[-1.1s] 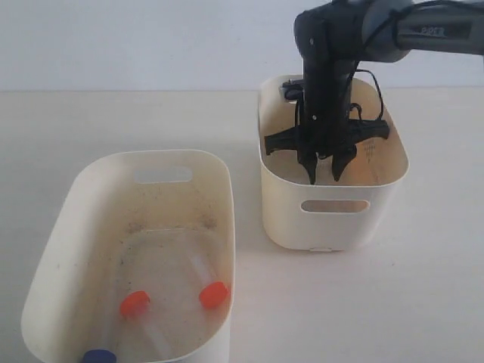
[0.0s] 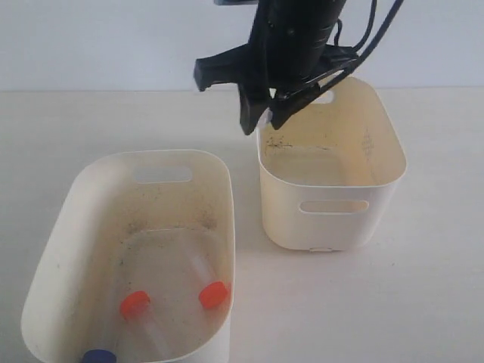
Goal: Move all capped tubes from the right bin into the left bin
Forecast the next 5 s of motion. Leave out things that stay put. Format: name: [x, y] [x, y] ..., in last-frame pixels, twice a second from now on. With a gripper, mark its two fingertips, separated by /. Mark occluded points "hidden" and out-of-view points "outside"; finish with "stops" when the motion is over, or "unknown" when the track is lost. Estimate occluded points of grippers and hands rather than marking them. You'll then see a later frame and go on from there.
clear tube with blue cap: [260, 92] [150, 166] [124, 222] [153, 248] [191, 259] [195, 258] stops
clear tube with orange cap: [149, 327] [149, 327] [149, 327] [149, 331] [148, 341] stops
clear tube with orange cap: [202, 271] [202, 271] [202, 271] [205, 271] [213, 272] stops
robot's right gripper: [238, 131]/[266, 126] [121, 249]/[157, 223] [118, 278]/[151, 247] [114, 283]/[167, 233] [203, 181]/[207, 178] [192, 145]/[195, 142] [187, 141]/[190, 139] [137, 25]/[142, 21] outside outside outside

